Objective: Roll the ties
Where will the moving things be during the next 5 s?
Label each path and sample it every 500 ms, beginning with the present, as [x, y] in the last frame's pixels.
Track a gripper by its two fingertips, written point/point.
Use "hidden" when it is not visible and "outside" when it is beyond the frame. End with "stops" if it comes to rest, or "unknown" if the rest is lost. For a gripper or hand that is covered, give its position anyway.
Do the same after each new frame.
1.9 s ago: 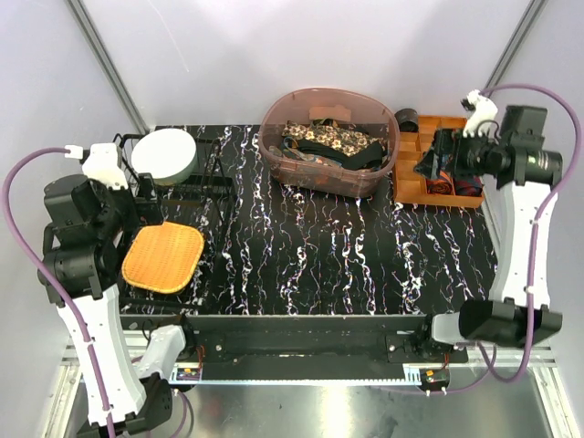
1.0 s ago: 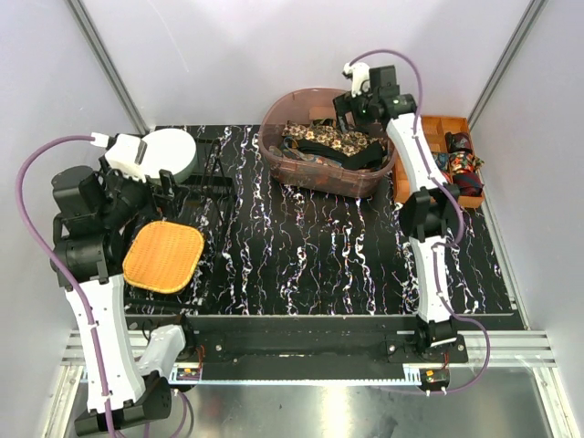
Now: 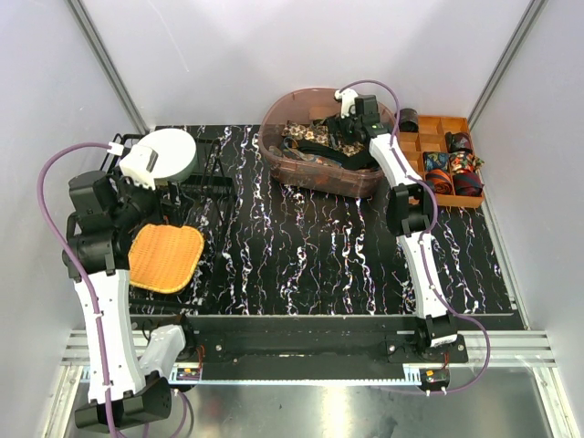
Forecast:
brown floral tie: [334, 139] [332, 138] [332, 138] [330, 138] [329, 127] [328, 112] [350, 107] [372, 177] [386, 271] [390, 266] [388, 261]
left gripper: [175, 184]/[173, 221] [176, 184]/[174, 221] [175, 183]/[174, 220] [174, 178]/[174, 217] [174, 178]/[174, 217] [175, 181]/[174, 219] [174, 178]/[174, 218] [193, 198]/[184, 230] [221, 235]/[197, 257] [229, 250]/[201, 268] [236, 256]/[206, 271]
right gripper: [332, 142]/[348, 146] [336, 141]/[347, 146] [330, 148]/[346, 150] [337, 147]/[343, 150] [338, 129]/[343, 132] [337, 114]/[342, 118] [367, 109]/[373, 114] [387, 173]/[394, 178] [394, 265]/[400, 268] [400, 260]/[410, 265] [425, 248]/[440, 262]

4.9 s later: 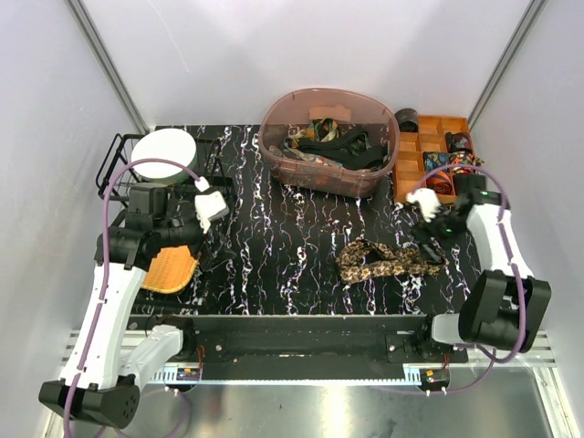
brown floral tie: [388, 261] [387, 261] [379, 261] [365, 261] [351, 261] [338, 261] [337, 261] [338, 261] [348, 260] [353, 258] [359, 257]
left gripper: [235, 255]/[204, 271] [239, 259]/[209, 272] [241, 257]/[212, 270] [242, 251]/[215, 266] [255, 253]/[228, 267] [272, 257]/[246, 268] [294, 253]/[268, 264] [298, 267]/[271, 277] [301, 290]/[269, 291] [300, 282]/[269, 283] [300, 275]/[269, 275]
right gripper: [422, 248]/[437, 261] [432, 247]/[447, 263] [398, 251]/[410, 263] [332, 259]/[341, 263] [366, 251]/[378, 256] [424, 241]/[439, 250] [443, 254]/[457, 260] [443, 257]/[456, 260] [462, 260]/[471, 263] [468, 252]/[477, 255] [474, 243]/[484, 247]

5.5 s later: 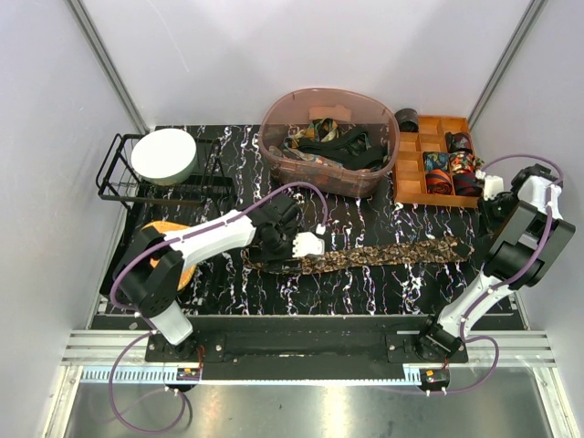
left gripper: [299, 267]/[269, 268] [301, 266]/[273, 267] [287, 256]/[258, 256] [276, 256]/[252, 255] [266, 257]/[246, 258] [255, 258]/[239, 261] [257, 263]/[235, 264] [264, 254]/[241, 256] [270, 261]/[244, 261] [279, 276]/[248, 276] [292, 267]/[262, 269]
right gripper: [480, 235]/[490, 240] [467, 254]/[478, 257] [466, 255]/[477, 258] [466, 255]/[477, 258] [467, 255]/[478, 258] [467, 255]/[478, 258] [468, 255]/[479, 258] [469, 255]/[479, 258] [470, 255]/[480, 258] [471, 256]/[481, 259] [477, 256]/[487, 259]

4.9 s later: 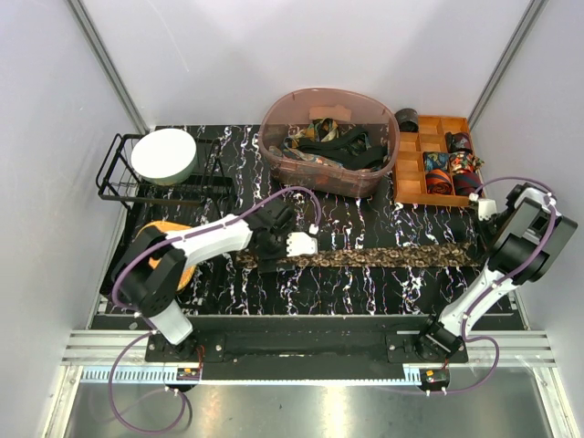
brown floral tie: [363, 257] [369, 258] [369, 258] [369, 258] [369, 258] [370, 259] [392, 262] stops
left gripper: [291, 267]/[261, 269] [295, 266]/[265, 267] [302, 267]/[272, 271] [305, 266]/[275, 270] [305, 266]/[275, 271] [304, 266]/[275, 273] [280, 256]/[267, 261] [282, 252]/[272, 255] [291, 254]/[280, 256] stops
right gripper: [476, 257]/[485, 260] [481, 250]/[492, 254] [464, 236]/[480, 240] [460, 250]/[475, 253] [463, 253]/[476, 256] [468, 258]/[479, 261] [488, 258]/[498, 261] stops

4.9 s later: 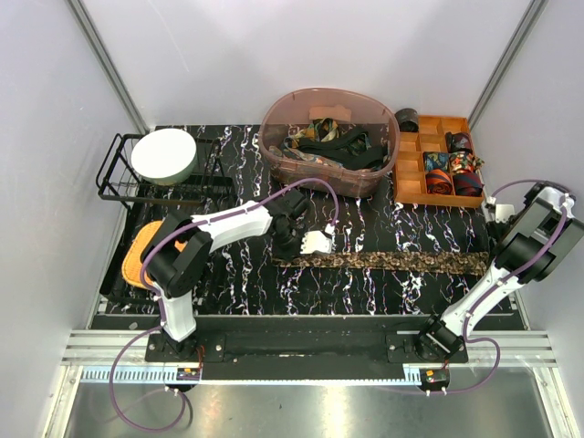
left gripper: [289, 257]/[277, 257] [287, 257]/[276, 257] [284, 257]/[272, 257] [278, 256]/[266, 256] [280, 259]/[266, 261] [276, 256]/[263, 262] [266, 205]/[264, 247] [256, 195]/[259, 257] [255, 194]/[266, 256] [258, 196]/[267, 258] [261, 199]/[267, 261]
right gripper: [490, 256]/[501, 260] [486, 255]/[499, 259] [482, 257]/[497, 260] [482, 258]/[497, 261] [483, 259]/[498, 263] [478, 253]/[494, 257] [449, 213]/[465, 218] [379, 203]/[398, 213] [352, 235]/[380, 244] [353, 248]/[378, 256] [358, 255]/[380, 263]

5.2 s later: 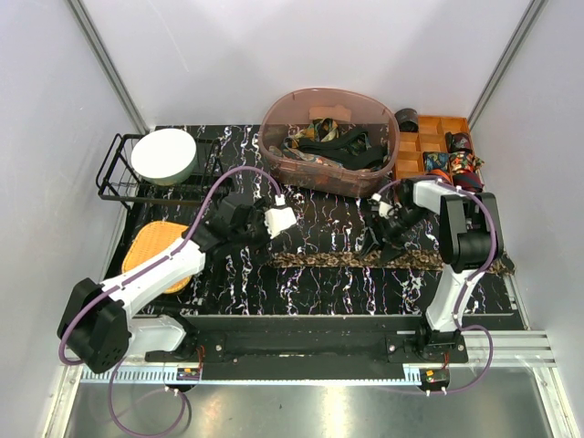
brown floral tie: [391, 261] [395, 261] [408, 264] [415, 265] [416, 260] [417, 255] stops
left gripper: [262, 201]/[267, 262] [270, 215]/[270, 266] [300, 269]/[280, 272] [314, 264]/[299, 266] [316, 261]/[301, 262] [316, 258]/[301, 258] [313, 257]/[298, 258] [308, 254]/[294, 258] stops
right gripper: [361, 255]/[383, 262] [378, 252]/[401, 258] [408, 255]/[430, 263] [415, 256]/[437, 265] [415, 250]/[437, 260] [414, 244]/[436, 254] [415, 233]/[436, 243] [394, 223]/[414, 231] [350, 234]/[365, 241] [347, 235]/[360, 243] [345, 220]/[360, 227]

